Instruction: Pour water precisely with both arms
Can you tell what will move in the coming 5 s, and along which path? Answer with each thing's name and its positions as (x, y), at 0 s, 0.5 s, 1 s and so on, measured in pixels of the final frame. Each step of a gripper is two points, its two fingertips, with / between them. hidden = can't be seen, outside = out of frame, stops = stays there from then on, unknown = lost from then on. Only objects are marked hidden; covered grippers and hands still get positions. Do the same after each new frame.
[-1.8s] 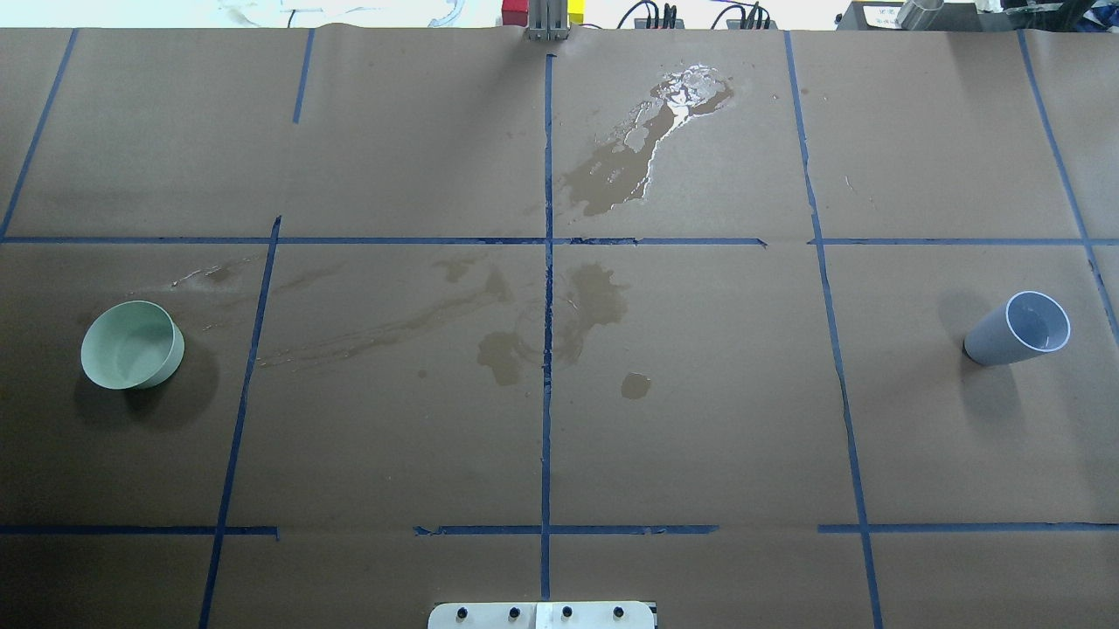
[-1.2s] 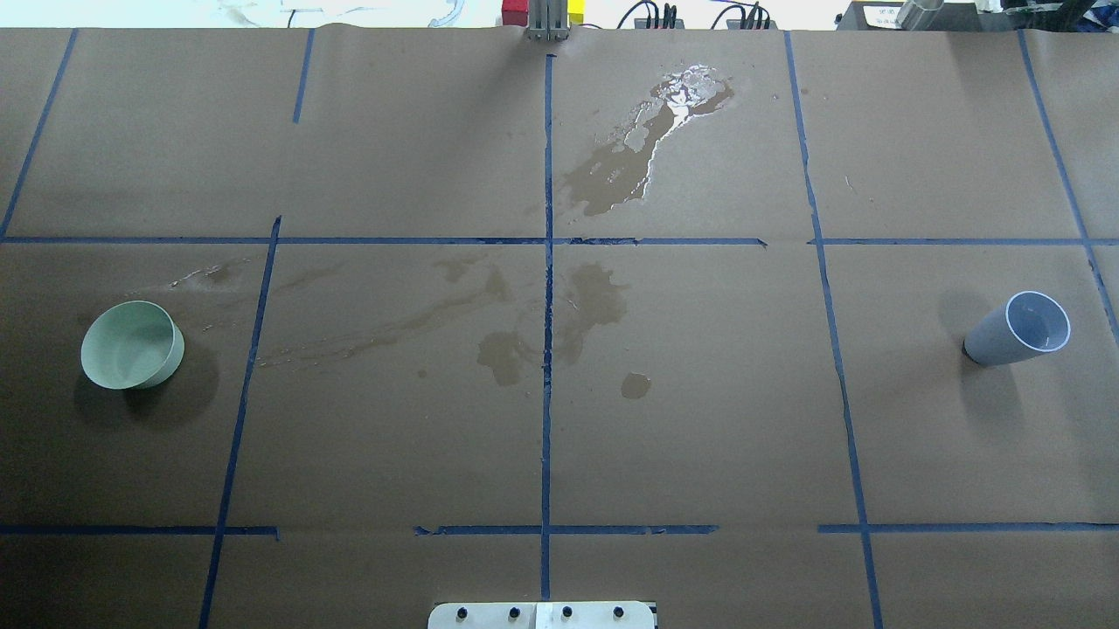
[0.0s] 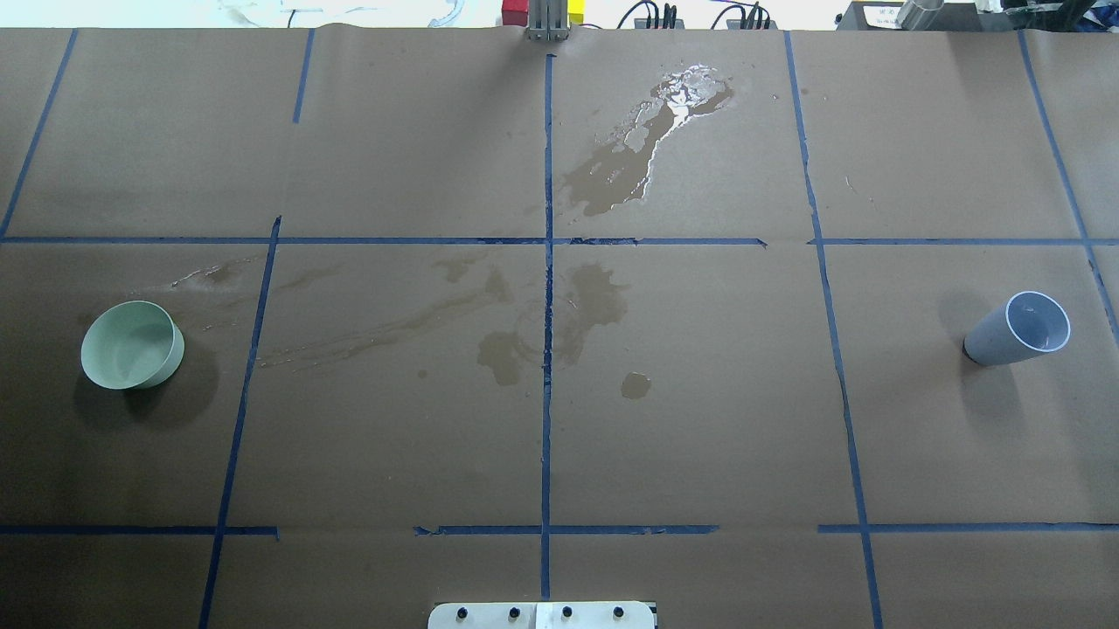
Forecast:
pale green bowl: (133, 346) (133, 346) (133, 346) (133, 346) (137, 352) (160, 346) (174, 336) (321, 261) (407, 276) (490, 295) (549, 308)
robot's left gripper: outside outside/(9, 289) (51, 335)/(113, 334) (68, 351)/(127, 351) (95, 358)/(118, 358) (123, 350)/(125, 350) (188, 307)/(191, 307) (330, 267)/(333, 266) (465, 284)/(468, 283) (507, 310)/(509, 309) (505, 321)/(512, 319)

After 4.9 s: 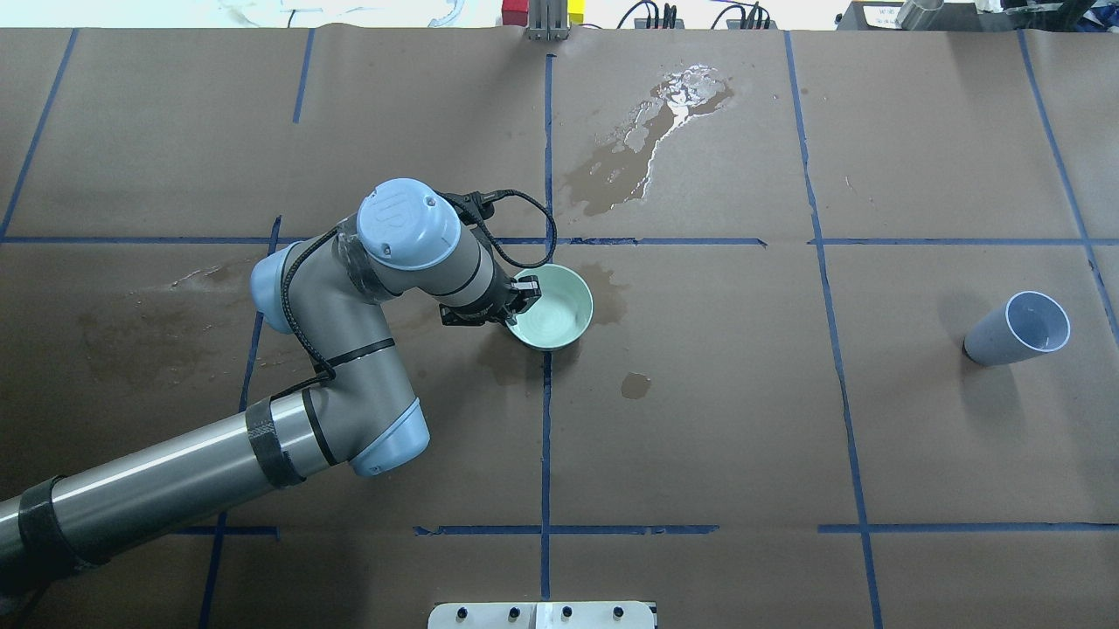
robot's left gripper: (507, 319)/(510, 318) (486, 315)/(523, 305) (412, 286)/(477, 270) (330, 282)/(398, 278) (324, 285)/(391, 281) stops
robot's right gripper: outside outside outside outside outside (1064, 311)/outside (1038, 361)/(1103, 357) (1029, 377)/(1090, 372) (1005, 378)/(1067, 371) (979, 374)/(1041, 366) (971, 368)/(1031, 359)

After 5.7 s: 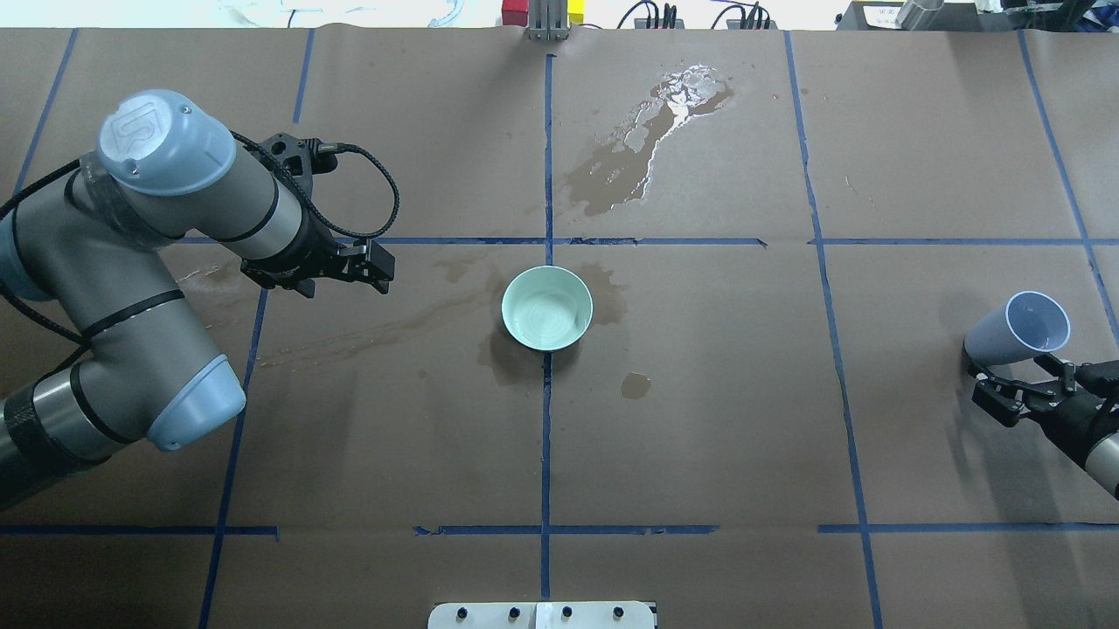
tall blue cup: (1018, 328) (1018, 328) (1018, 328) (1018, 328) (1018, 326) (1018, 321) (1019, 315) (998, 301) (930, 268) (862, 235) (799, 210)
robot's right gripper: (964, 361)/(1025, 351) (968, 353)/(1029, 342) (968, 344)/(1030, 334) (969, 336)/(1031, 327) (971, 330)/(1033, 321) (963, 327)/(1024, 318) (961, 321)/(1011, 314) (956, 301)/(1007, 290) (928, 274)/(982, 256) (836, 243)/(889, 224) (747, 219)/(801, 199)

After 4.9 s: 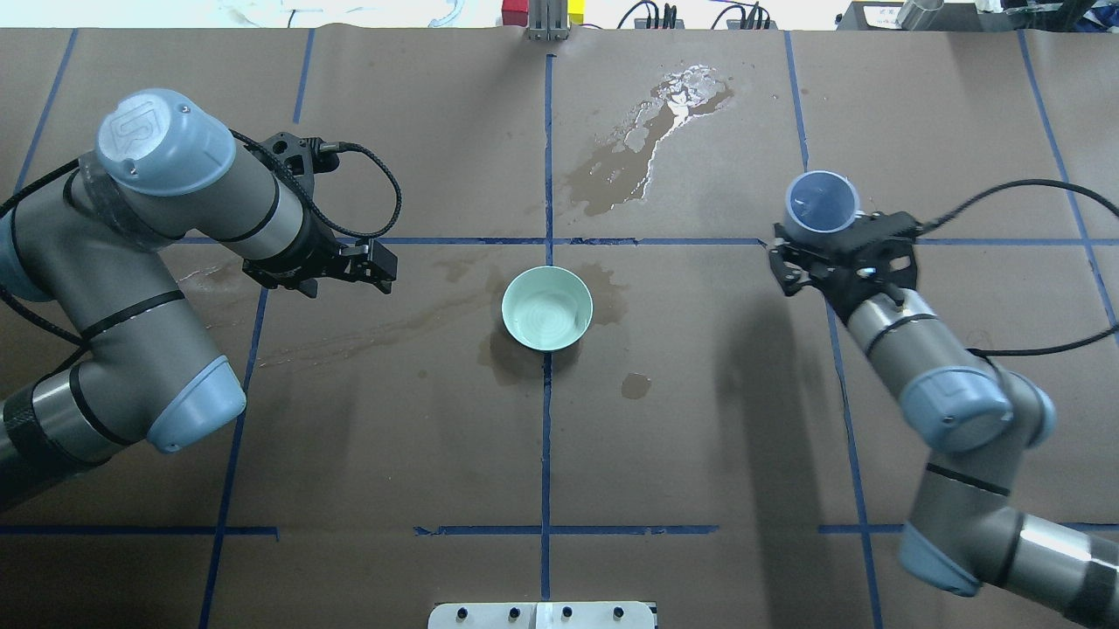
tall blue cup: (815, 211) (763, 206) (649, 230) (616, 244) (613, 257) (611, 270) stops
robot's right gripper: (776, 223)/(829, 204) (673, 225)/(727, 204) (611, 239)/(662, 215) (601, 255)/(648, 230) (601, 270)/(642, 242) (605, 276)/(638, 244) (608, 274)/(637, 240) stops

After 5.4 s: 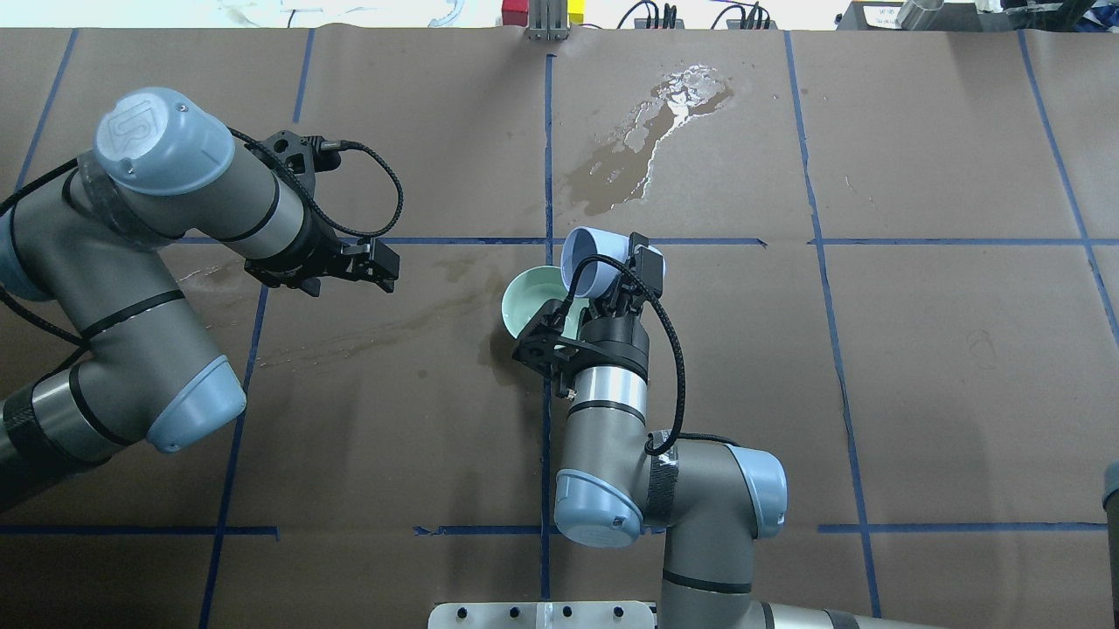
tall blue cup: (608, 264) (635, 246) (662, 229) (719, 213) (824, 212) (904, 225) (974, 244) stops
robot's right gripper: (603, 265)/(635, 231) (593, 261)/(635, 231) (612, 246)/(667, 224) (684, 227)/(744, 215) (801, 225)/(861, 214) (866, 242)/(921, 234) (924, 247)/(978, 241) (935, 251)/(988, 245) (933, 251)/(986, 246) stops

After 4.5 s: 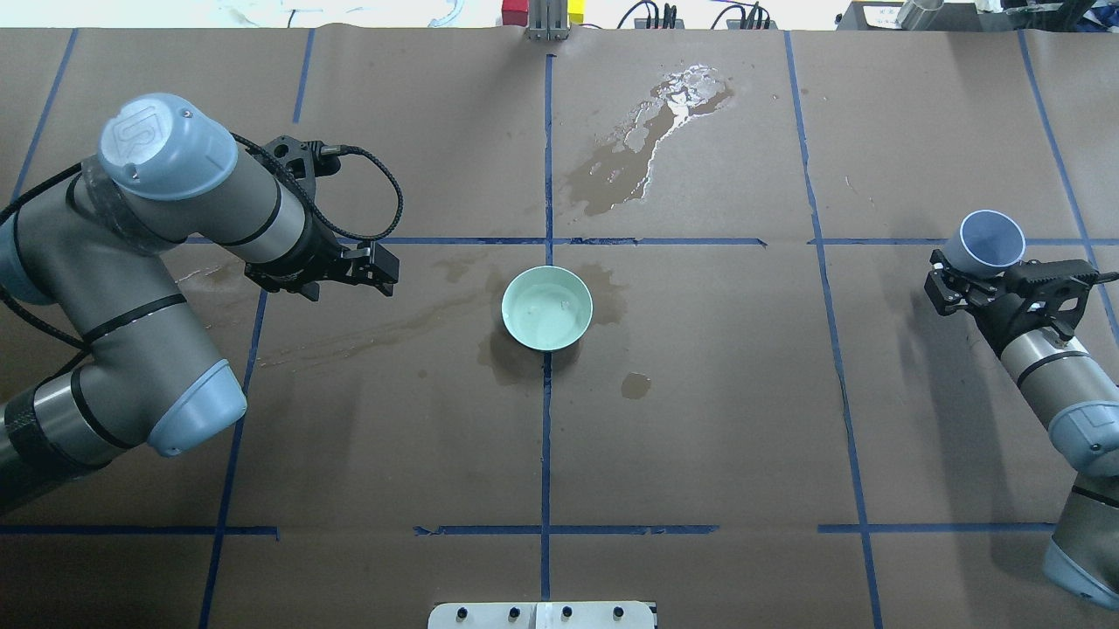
robot's right gripper: (929, 250)/(981, 245) (928, 249)/(979, 246) (929, 251)/(980, 248) (930, 254)/(981, 250) (928, 257)/(983, 253) (925, 260)/(986, 255) (919, 270)/(979, 265) (934, 296)/(992, 292) (968, 316)/(1024, 310) (1023, 336)/(1079, 328) (1054, 350)/(1110, 339)

